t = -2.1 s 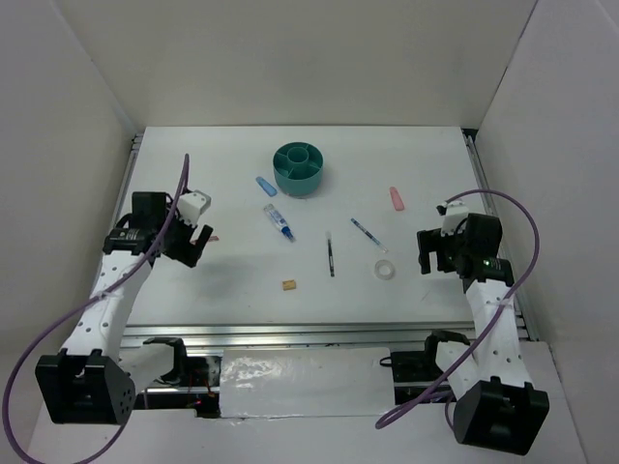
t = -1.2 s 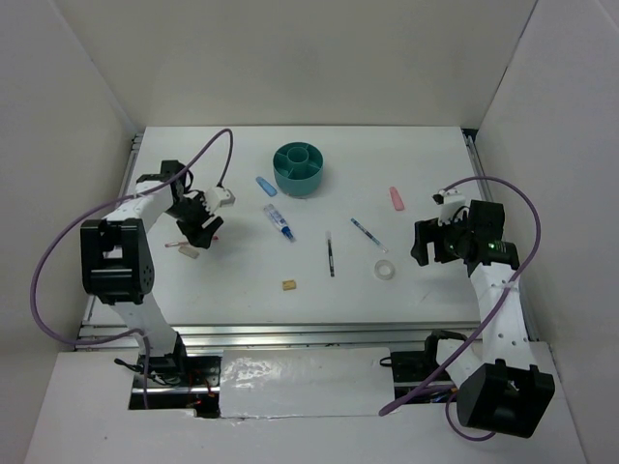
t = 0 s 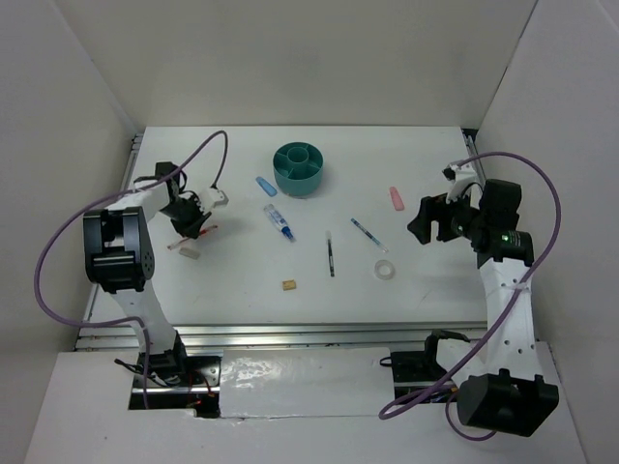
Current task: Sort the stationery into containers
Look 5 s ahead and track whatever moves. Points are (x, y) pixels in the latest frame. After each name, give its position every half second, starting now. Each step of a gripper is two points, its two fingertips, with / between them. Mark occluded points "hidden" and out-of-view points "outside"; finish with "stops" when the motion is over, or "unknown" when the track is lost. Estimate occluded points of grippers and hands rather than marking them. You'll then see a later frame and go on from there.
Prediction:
red pen: (192, 238) (234, 189) (258, 173) (271, 171) (277, 170) (286, 163) (315, 122) (309, 126) (301, 130) (299, 145) (305, 152)
robot's left gripper: (196, 235)/(197, 236) (222, 166)/(223, 167) (266, 168)/(267, 169) (275, 167)/(275, 168) (281, 166)/(282, 166) (280, 166)/(288, 174) (224, 152)/(249, 158) (217, 171)/(245, 177) (218, 179)/(245, 186) (231, 181)/(257, 191) (281, 232)/(303, 248)
robot's right gripper: (408, 225)/(434, 217) (386, 164)/(405, 156) (327, 133)/(343, 130) (287, 144)/(301, 140) (279, 149)/(289, 147) (282, 144)/(284, 143) (318, 95)/(321, 95) (309, 109)/(312, 108) (299, 110)/(302, 110) (288, 124)/(303, 119) (322, 119)/(342, 117)

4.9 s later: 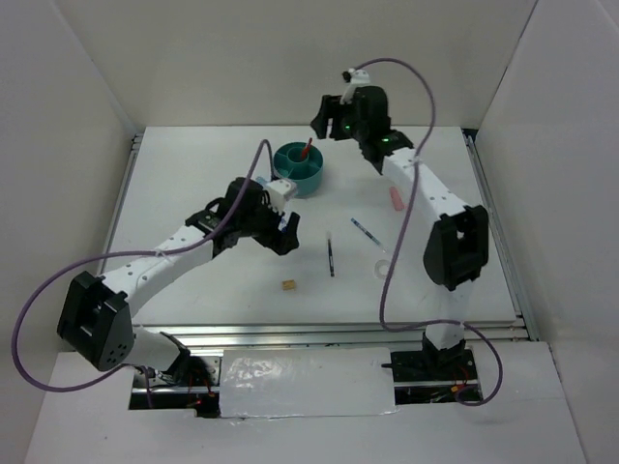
black pen: (330, 254) (330, 254) (325, 252) (313, 231) (311, 208) (303, 192) (302, 187) (304, 183) (306, 176) (303, 134) (298, 143)
robot's left gripper: (278, 229)/(299, 244) (312, 249)/(336, 259) (322, 256)/(327, 258) (311, 239)/(311, 239) (310, 211)/(310, 211) (300, 199)/(300, 199) (300, 191)/(300, 191) (304, 185)/(304, 185) (282, 179)/(310, 187) (227, 169)/(256, 172) (221, 169)/(250, 172)
robot's right gripper: (313, 122)/(333, 120) (414, 143)/(438, 146) (422, 157)/(443, 162) (360, 166)/(383, 167) (310, 161)/(322, 161) (303, 159)/(315, 164) (306, 155)/(317, 163) (300, 158)/(304, 162) (304, 153)/(305, 154) (305, 104)/(307, 103) (295, 126)/(297, 125)

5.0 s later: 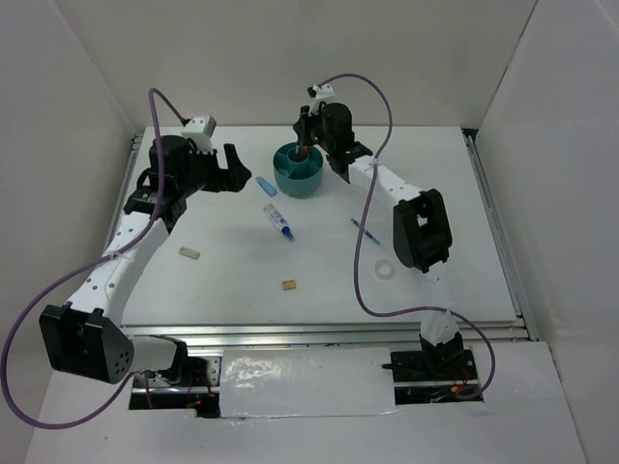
blue pen: (368, 235) (368, 235) (368, 235) (368, 235) (368, 235) (368, 235) (368, 232) hidden (333, 235) (325, 235) (318, 229)
robot's left gripper: (221, 169)/(250, 172) (217, 168)/(246, 170) (239, 174)/(262, 186) (268, 191)/(289, 210) (271, 197)/(291, 217) (270, 197)/(289, 217) (264, 196)/(284, 213) (264, 195)/(281, 208) (296, 229)/(305, 247) (299, 240)/(310, 257) (309, 253)/(309, 253)
robot's right gripper: (295, 126)/(297, 125) (288, 128)/(301, 124) (346, 138)/(352, 135) (373, 222)/(380, 218) (369, 240)/(377, 235) (366, 237)/(371, 234) (368, 232)/(368, 232) (357, 206)/(357, 206) (335, 235)/(335, 235) (317, 240)/(317, 240) (321, 245)/(318, 236)

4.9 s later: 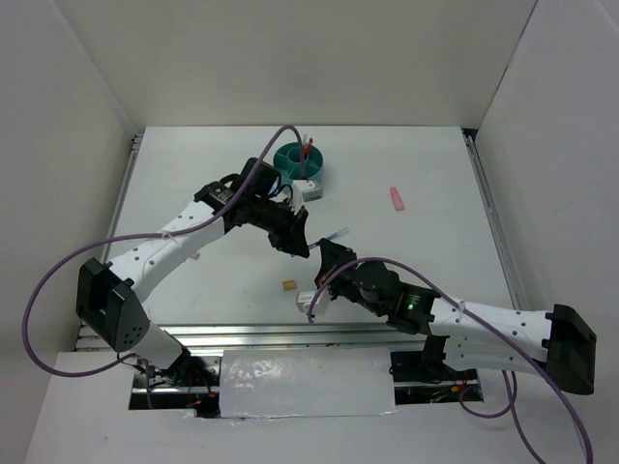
blue pen: (327, 239) (297, 205) (292, 197) (295, 194) (294, 187) (297, 149) (304, 142) (302, 141) (302, 145) (301, 158) (301, 160)
robot's left gripper: (309, 254)/(309, 254) (285, 224)/(285, 224) (283, 216)/(283, 216) (289, 213)/(289, 213) (291, 212)/(291, 212) (245, 185)/(270, 191) (222, 185)/(249, 189) (223, 188)/(250, 192) (228, 194)/(254, 203) (245, 211)/(260, 227) (278, 202)/(273, 223)
robot's right gripper: (320, 241)/(320, 241) (323, 254)/(327, 227) (315, 176)/(332, 161) (297, 175)/(305, 172) (295, 171)/(296, 171) (300, 118)/(302, 117) (301, 133)/(303, 132) (297, 115)/(299, 114) (295, 129)/(298, 128) (290, 137)/(301, 130) (341, 104)/(355, 100)

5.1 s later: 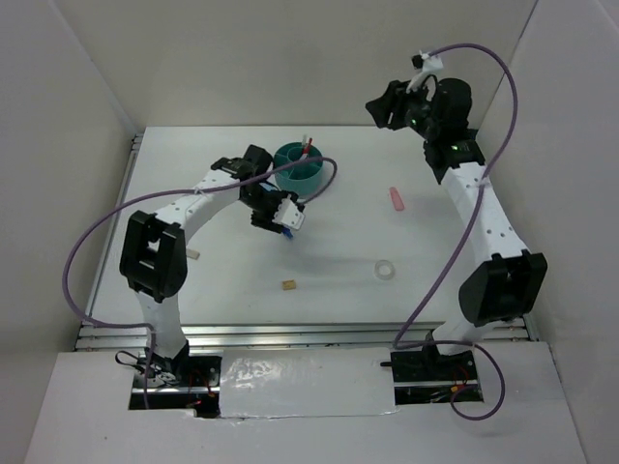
black pen: (303, 150) (303, 150) (303, 150) (303, 150) (303, 150) (303, 150) (303, 150) (303, 150) (296, 153) (289, 156) (289, 156)
clear glue bottle with blue cap: (279, 222) hidden hidden hidden (264, 146) (274, 146) (276, 149) (281, 163) stops
robot's left gripper: (286, 212)/(278, 230) (287, 226)/(274, 238) (282, 225)/(276, 229) (302, 190)/(300, 198) (268, 130)/(272, 135) (273, 130)/(277, 133) (275, 134)/(279, 138) (277, 136)/(285, 143) (253, 124)/(266, 134) (222, 132)/(244, 149) (220, 158)/(242, 175)
robot's right gripper: (365, 105)/(380, 101) (396, 144)/(409, 144) (398, 147)/(410, 146) (400, 147)/(410, 146) (399, 148)/(409, 147) (403, 149)/(413, 148) (403, 154)/(415, 153) (404, 159)/(418, 158) (404, 167)/(415, 167) (383, 189)/(396, 187) (385, 197)/(398, 193)

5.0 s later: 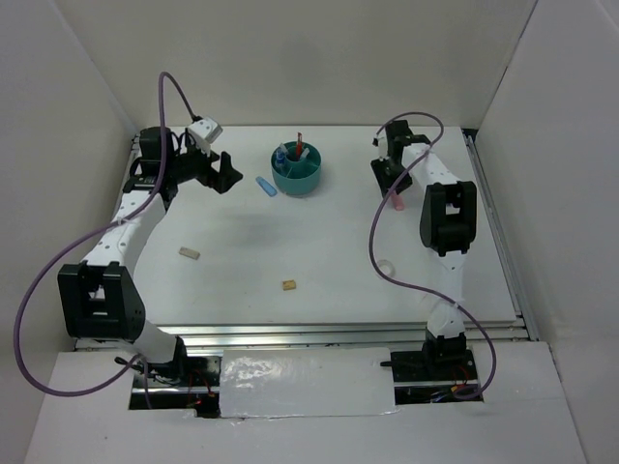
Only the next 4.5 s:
pink highlighter: (397, 199) (397, 199) (398, 201) (397, 220) (395, 223) (372, 195) (323, 120) (303, 145) (300, 156) (299, 164)
robot's left gripper: (220, 157)/(242, 174) (220, 160)/(242, 177) (220, 159)/(242, 176) (219, 161)/(241, 179) (219, 166)/(241, 184) (215, 170)/(238, 187) (206, 177)/(230, 187) (198, 174)/(224, 181) stops
robot's right gripper: (384, 197)/(397, 193) (390, 183)/(402, 178) (393, 200)/(398, 198) (390, 223)/(396, 219) (392, 227)/(399, 223) (368, 192)/(374, 189) (313, 122)/(319, 120) (299, 148)/(306, 147) (296, 151)/(303, 150) (296, 159)/(303, 157)

